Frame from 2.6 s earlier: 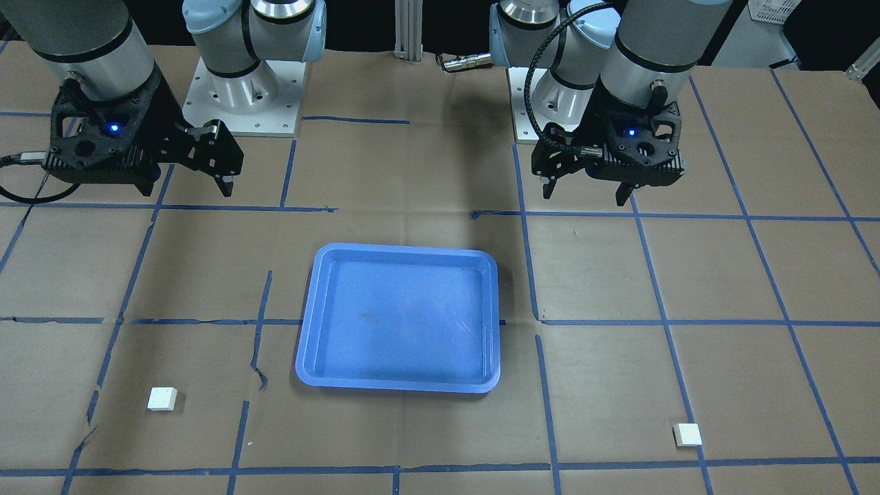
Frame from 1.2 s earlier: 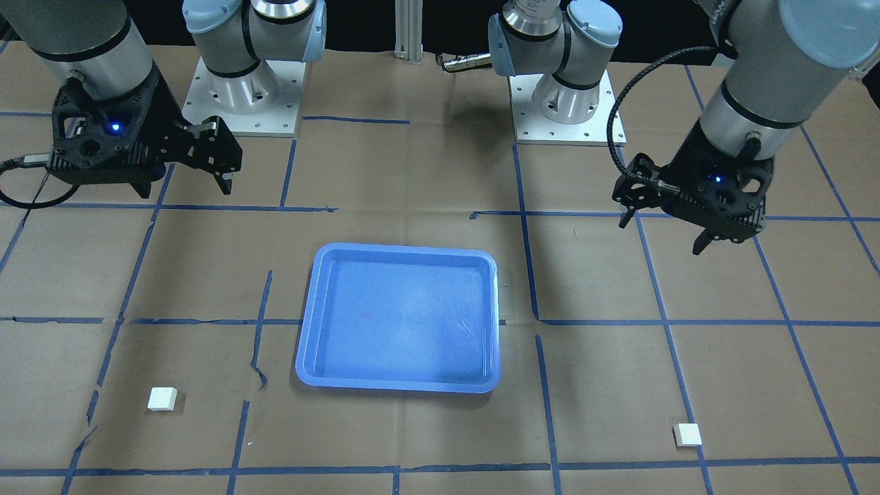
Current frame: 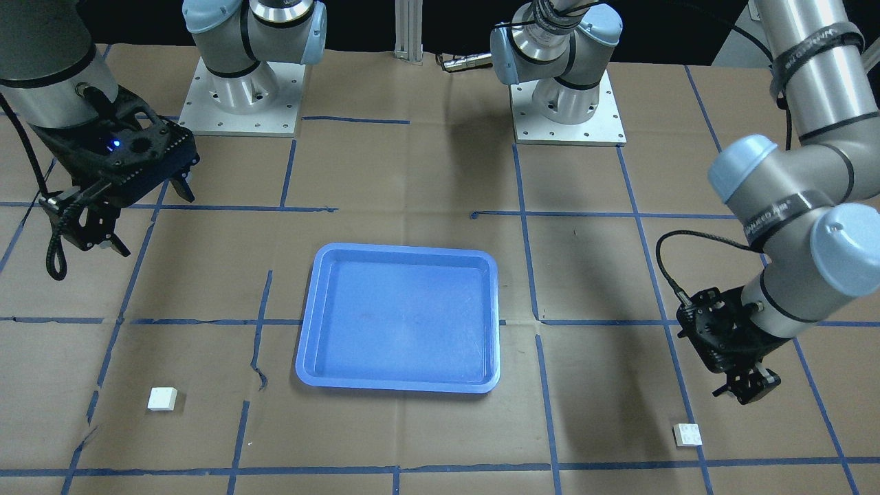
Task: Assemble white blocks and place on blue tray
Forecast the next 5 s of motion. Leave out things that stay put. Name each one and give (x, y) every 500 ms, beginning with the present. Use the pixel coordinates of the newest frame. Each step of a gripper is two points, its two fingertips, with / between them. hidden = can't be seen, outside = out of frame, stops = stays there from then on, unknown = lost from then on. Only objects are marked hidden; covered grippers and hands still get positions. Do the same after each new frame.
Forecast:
small white block: (687, 435) (687, 435) (687, 435) (679, 431) (648, 417) (592, 401) (522, 371) (459, 332) (421, 312) (413, 314) (411, 315)
robot's left gripper: (719, 408)/(692, 354) (711, 440)/(691, 386) (698, 448)/(680, 395) (688, 447)/(677, 410) (676, 430)/(670, 409) (569, 407)/(566, 386) (474, 345)/(474, 326) (435, 325)/(435, 307) (422, 320)/(420, 303) (412, 325)/(411, 299) (420, 311)/(416, 264)
robot's right gripper: (153, 210)/(104, 266) (74, 228)/(40, 290) (66, 281)/(39, 343) (106, 339)/(85, 399) (137, 363)/(121, 420) (153, 371)/(139, 426) (160, 371)/(147, 426) (163, 374)/(151, 422) (161, 380)/(152, 418) (160, 389)/(155, 410) (155, 390)/(149, 411)

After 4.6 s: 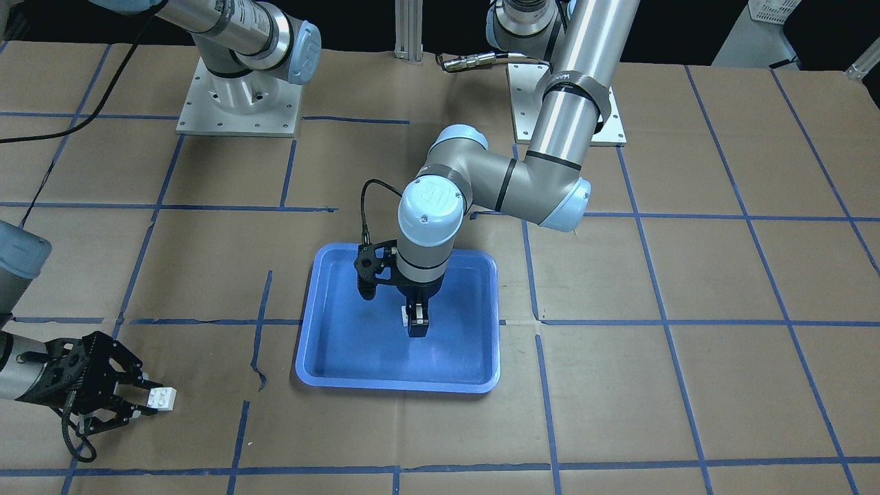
small white block: (162, 399) (152, 396) (161, 383) (228, 347) (316, 328) (355, 321) (383, 316) (387, 318) stops
robot's left gripper: (412, 327)/(410, 293) (427, 302)/(422, 254) (485, 274)/(461, 226) (537, 241)/(486, 204) (577, 213)/(511, 196) (585, 205)/(517, 195) (587, 205)/(519, 194) (592, 207)/(524, 196) stops
robot's right gripper: (159, 389)/(154, 410) (152, 389)/(146, 411) (150, 378)/(144, 401) (224, 334)/(221, 355) (313, 319)/(311, 338) (371, 306)/(369, 325) (379, 309)/(378, 327) (383, 311)/(381, 328) (386, 310)/(384, 328) stops

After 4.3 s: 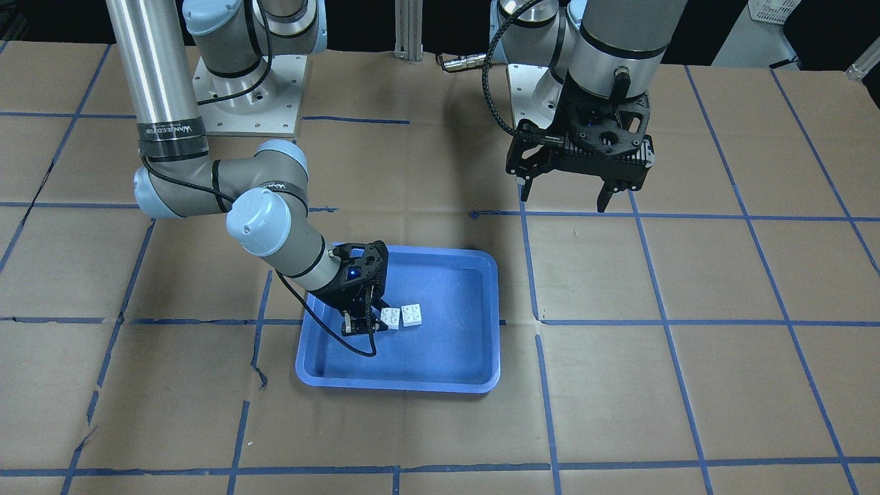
robot's right gripper: (386, 310)/(384, 327) (390, 308)/(388, 325) (392, 307)/(390, 324) (392, 307)/(390, 324) (392, 307)/(390, 324) (392, 306)/(390, 324) (393, 306)/(390, 323) (394, 305)/(392, 323) (397, 290)/(392, 331) (395, 290)/(389, 335) (386, 292)/(376, 340)

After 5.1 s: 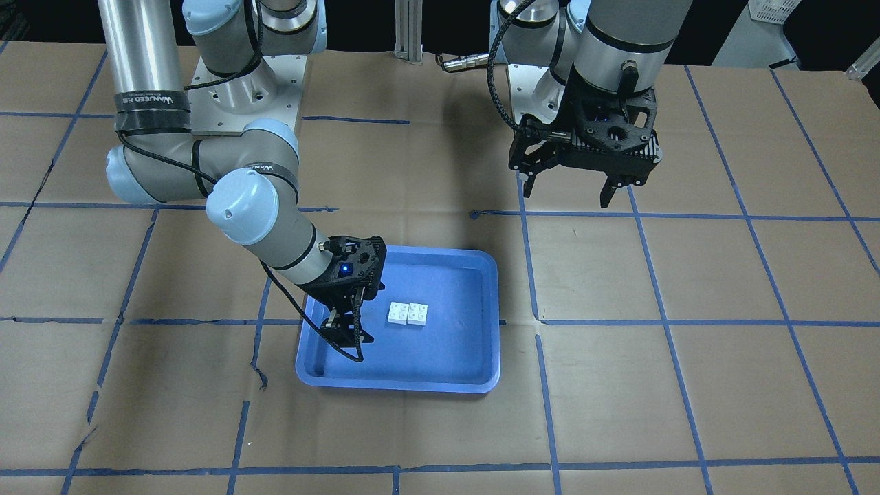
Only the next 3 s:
robot's left gripper: (598, 203)/(529, 194) (598, 203)/(529, 193) (598, 203)/(529, 193) (599, 203)/(530, 193) (605, 210)/(537, 200) (636, 214)/(567, 208) (653, 202)/(582, 197)
robot's right gripper: (381, 291)/(370, 339) (339, 290)/(321, 341) (259, 269)/(226, 322) (182, 264)/(111, 298) (154, 245)/(72, 245) (200, 217)/(128, 205) (221, 208)/(149, 196)

